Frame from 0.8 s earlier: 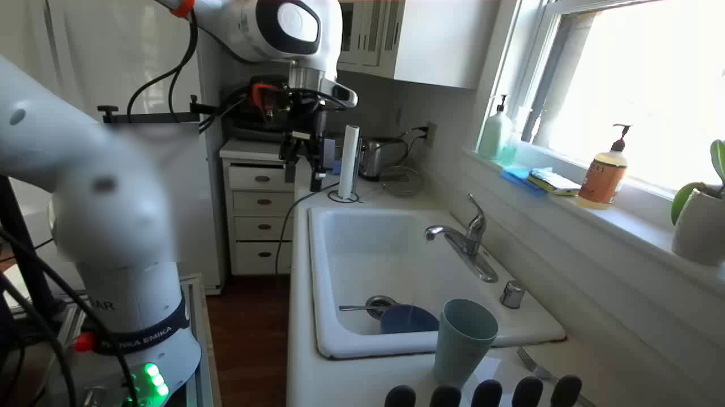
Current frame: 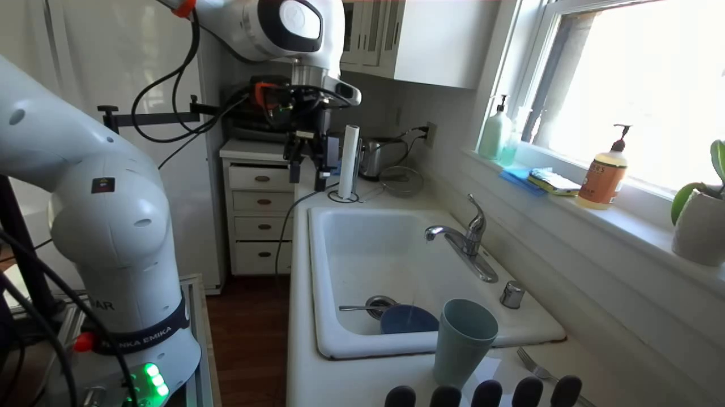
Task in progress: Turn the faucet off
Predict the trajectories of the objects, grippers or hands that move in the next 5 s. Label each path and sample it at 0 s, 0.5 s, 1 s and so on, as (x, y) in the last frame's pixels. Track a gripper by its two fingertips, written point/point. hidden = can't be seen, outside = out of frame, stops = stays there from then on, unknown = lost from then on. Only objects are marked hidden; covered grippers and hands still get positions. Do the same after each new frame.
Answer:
gripper: (321, 190)/(297, 183) (378, 181)/(353, 174) (401, 175)/(376, 167) (416, 183)/(397, 173) (461, 179)/(444, 169) (484, 178)/(466, 170) (483, 184)/(469, 176) (478, 190)/(473, 187) (470, 194)/(470, 194) (465, 198)/(465, 198) (477, 188)/(477, 188)

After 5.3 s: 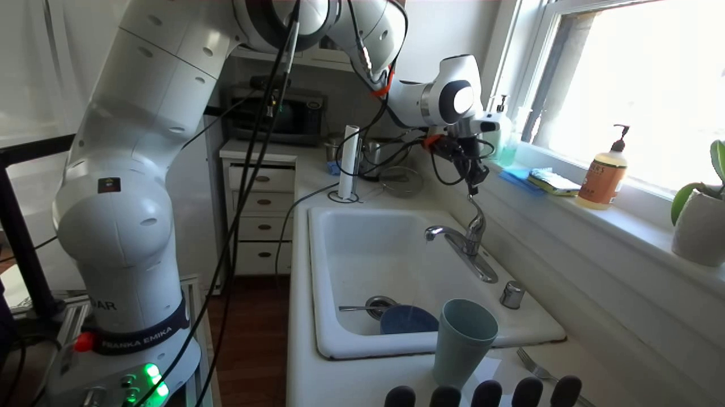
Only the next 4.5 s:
gripper: (474, 193)/(474, 193) (460, 204)/(460, 204) (463, 202)/(463, 202) (479, 184)/(479, 184) (477, 192)/(477, 192) (471, 200)/(470, 200) (469, 200)/(469, 200) (472, 193)/(462, 187) (453, 190)/(432, 177) (437, 195)/(415, 181)

